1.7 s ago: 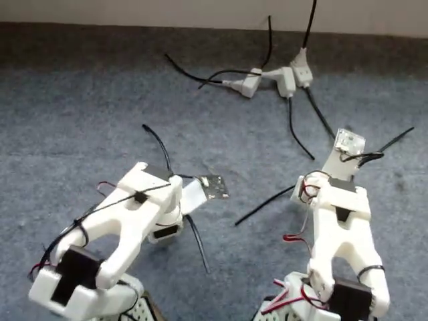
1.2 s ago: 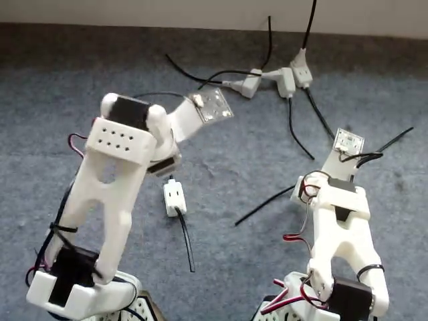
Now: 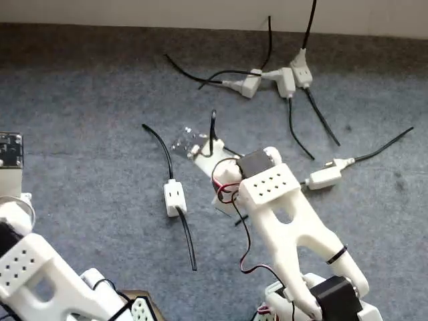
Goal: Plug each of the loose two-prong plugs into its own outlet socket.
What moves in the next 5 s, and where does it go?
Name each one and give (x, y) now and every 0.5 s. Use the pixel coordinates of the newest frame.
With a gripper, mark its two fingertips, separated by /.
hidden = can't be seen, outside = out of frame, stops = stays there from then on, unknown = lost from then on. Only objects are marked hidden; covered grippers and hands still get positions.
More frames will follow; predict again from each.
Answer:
white socket with inserted plug: (175, 198) (175, 198) (175, 198) (175, 198) (174, 194) (174, 191) (179, 185) (177, 185) (177, 185) (173, 190) (175, 198)
left gripper: (17, 231)/(9, 231) (34, 238)/(27, 238) (51, 245)/(44, 245) (69, 253)/(61, 253) stops
right gripper: (225, 210)/(234, 199) (210, 212)/(216, 196) (194, 214)/(198, 193) (179, 215)/(179, 190) (176, 210)/(179, 190) (173, 205)/(178, 190) (182, 194)/(189, 180) (190, 175)/(207, 169) (179, 160)/(203, 166) (164, 176)/(188, 184) (166, 187)/(190, 193)

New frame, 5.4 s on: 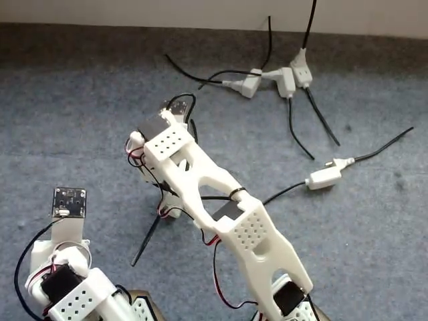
white socket with inserted plug: (173, 201) (174, 197) (175, 191) (227, 168) (295, 123) (301, 102) (306, 96) stops
white socket with inserted plug: (302, 70) (302, 70) (302, 70) (302, 70) (302, 70) (301, 68) (311, 67) (317, 68) stops
white socket with inserted plug: (283, 80) (283, 80) (283, 80) (283, 80) (283, 79) (280, 70) stops
right gripper: (163, 192)/(187, 199) (164, 191)/(186, 197) (165, 185)/(185, 193) (216, 162)/(237, 168) (284, 116)/(306, 123) (288, 97)/(311, 101) (333, 107)/(358, 117) (336, 151)/(368, 165) (317, 174)/(350, 189) (310, 173)/(336, 188) (310, 171)/(335, 187)

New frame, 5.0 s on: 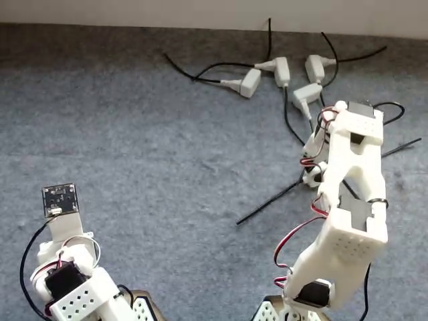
empty white socket with black cord: (322, 177) (335, 181) (338, 178) (339, 178) (337, 177) (304, 173) (250, 163) (223, 154) (214, 151) (205, 149) (203, 149)
right gripper: (310, 171)/(335, 187) (326, 179)/(354, 191) (339, 172)/(366, 194) (337, 170)/(359, 192) (330, 169)/(345, 187) (295, 165)/(312, 180) (238, 158)/(259, 168) (213, 151)/(233, 157) (197, 149)/(226, 151) (185, 142)/(214, 140) (219, 116)/(246, 113)

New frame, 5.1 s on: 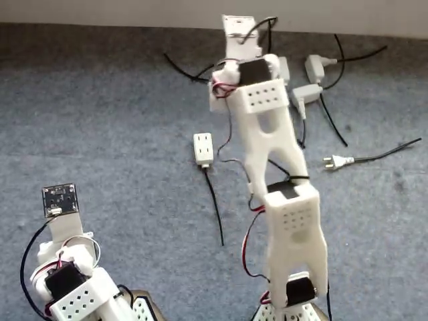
white two-prong plug with black cord: (340, 162) (340, 162) (342, 156) (340, 155) (333, 151) (309, 139) (214, 141) (149, 180) (137, 199) stops
left gripper: (78, 247)/(70, 248) (78, 247)/(70, 248) (78, 247)/(70, 248) (78, 247)/(70, 248) (78, 247)/(70, 248) (78, 247)/(70, 248) (57, 254)/(50, 257) (32, 263)/(24, 268) (53, 240)/(41, 245) (104, 198)/(84, 201) (123, 182)/(100, 184)
right gripper: (227, 110)/(254, 107) (342, 143)/(364, 146) (339, 151)/(358, 160) (338, 142)/(355, 162) (332, 143)/(344, 160) (311, 131)/(319, 143) (210, 139)/(221, 141) (145, 178)/(156, 174) (170, 169)/(187, 165) (235, 123)/(260, 119) (274, 138)/(305, 136)

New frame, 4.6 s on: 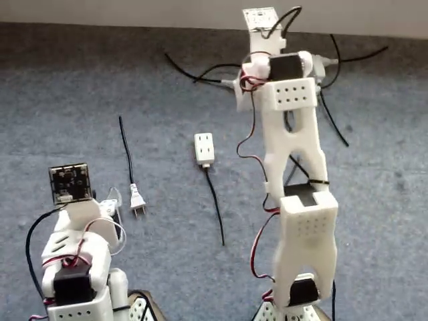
white two-prong plug with black cord: (137, 199) (137, 199) (137, 199) (135, 201) (132, 202) (130, 204) (163, 158) (185, 109) (162, 113) (151, 117) (171, 125)
left gripper: (114, 189)/(92, 192) (126, 181)/(102, 182) (150, 203)/(131, 203) (145, 206)/(129, 206) (139, 209)/(127, 210) (136, 212)/(125, 212) (167, 160)/(157, 161) (193, 109)/(182, 109) (170, 109)/(160, 113) (158, 111)/(150, 118) (180, 119)/(171, 126)
right gripper: (247, 114)/(274, 110) (280, 144)/(313, 142) (277, 156)/(308, 154) (277, 156)/(307, 154) (276, 156)/(307, 154) (276, 156)/(307, 154) (274, 160)/(304, 159) (271, 162)/(303, 162) (268, 165)/(302, 164) (259, 163)/(293, 160) (260, 153)/(291, 151)

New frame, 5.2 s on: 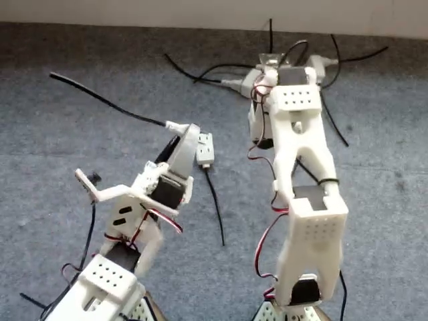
white two-prong plug with black cord: (184, 131) (183, 136) (183, 138) (184, 140) (187, 142) (188, 145) (190, 147) (194, 152) (188, 164) (163, 191) (148, 211)
left gripper: (194, 125)/(184, 132) (192, 130)/(183, 137) (191, 132)/(183, 139) (192, 133)/(185, 140) (195, 134)/(187, 141) (195, 134)/(187, 142) (195, 134)/(187, 142) (200, 138)/(192, 144) (195, 149)/(188, 152) (174, 175)/(166, 179) (154, 207)/(145, 209)
right gripper: (264, 148)/(294, 146) (242, 154)/(266, 150) (220, 169)/(241, 161) (211, 174)/(232, 165) (214, 166)/(235, 158) (221, 160)/(242, 153) (228, 154)/(249, 148) (231, 158)/(252, 152) (229, 160)/(250, 154) (249, 155)/(272, 152) (263, 158)/(286, 158)

